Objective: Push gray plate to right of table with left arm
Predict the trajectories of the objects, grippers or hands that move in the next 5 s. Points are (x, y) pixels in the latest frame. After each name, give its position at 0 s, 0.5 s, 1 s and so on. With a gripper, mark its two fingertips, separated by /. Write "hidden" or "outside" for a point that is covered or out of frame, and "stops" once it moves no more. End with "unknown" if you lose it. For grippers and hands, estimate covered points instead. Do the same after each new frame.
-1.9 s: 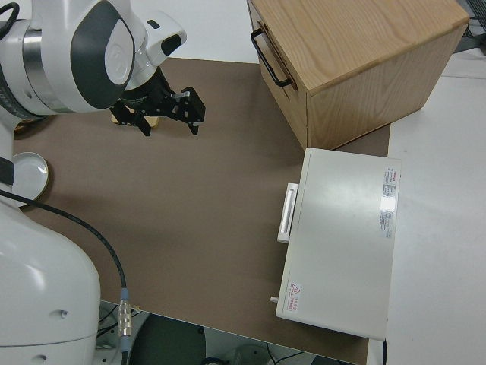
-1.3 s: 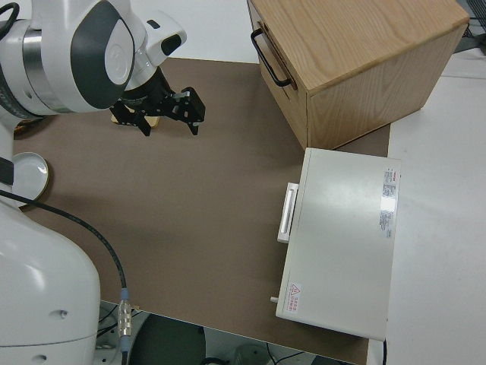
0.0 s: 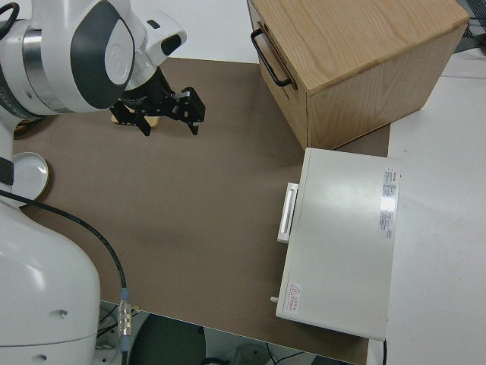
gray plate: (21, 181) (21, 181) (21, 181) (21, 181) (21, 181) (20, 180) (20, 180) (21, 180) (22, 179) (49, 182) (77, 186)

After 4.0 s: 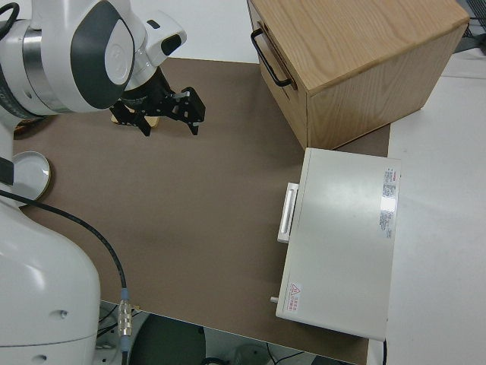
gray plate: (22, 179) (49, 182) (77, 186) (94, 189) (110, 192) (124, 194) (138, 196) (144, 197) stops
left gripper: outside outside (58, 188)/(55, 194) (75, 193)/(73, 199) (91, 197)/(88, 204) (105, 200)/(102, 207) (120, 202)/(116, 210) (125, 209)/(118, 216) (124, 203)/(108, 212) (123, 197)/(98, 208) outside

